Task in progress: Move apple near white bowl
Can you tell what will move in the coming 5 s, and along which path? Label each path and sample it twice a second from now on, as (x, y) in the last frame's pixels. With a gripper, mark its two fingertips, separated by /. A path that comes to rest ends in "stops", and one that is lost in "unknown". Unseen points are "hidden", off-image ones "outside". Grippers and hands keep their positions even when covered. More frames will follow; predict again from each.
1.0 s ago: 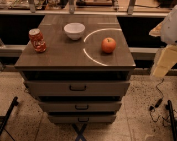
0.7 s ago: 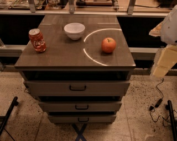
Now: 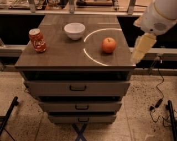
red apple: (109, 45) (109, 45) (109, 45) (109, 45) (109, 45) (110, 43) (108, 41) (104, 37) (100, 31) (97, 30) (97, 32)
robot gripper with yellow fingers: (134, 62)/(134, 24) (122, 54)/(130, 21) (114, 53)/(129, 24) (109, 52)/(128, 28) (104, 51)/(123, 32) (104, 49)/(115, 37) (103, 47)/(110, 37) (99, 44)/(105, 34) (96, 38)/(101, 28) (94, 37)/(99, 27) (93, 39)/(98, 29)

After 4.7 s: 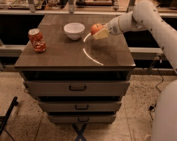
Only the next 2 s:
red apple: (97, 30) (96, 33) (94, 34) (92, 34) (91, 34)
robot gripper with yellow fingers: (94, 37)/(99, 28) (93, 40)/(98, 30) (88, 42)/(97, 29) (85, 43)/(98, 27) (88, 44)/(103, 25)

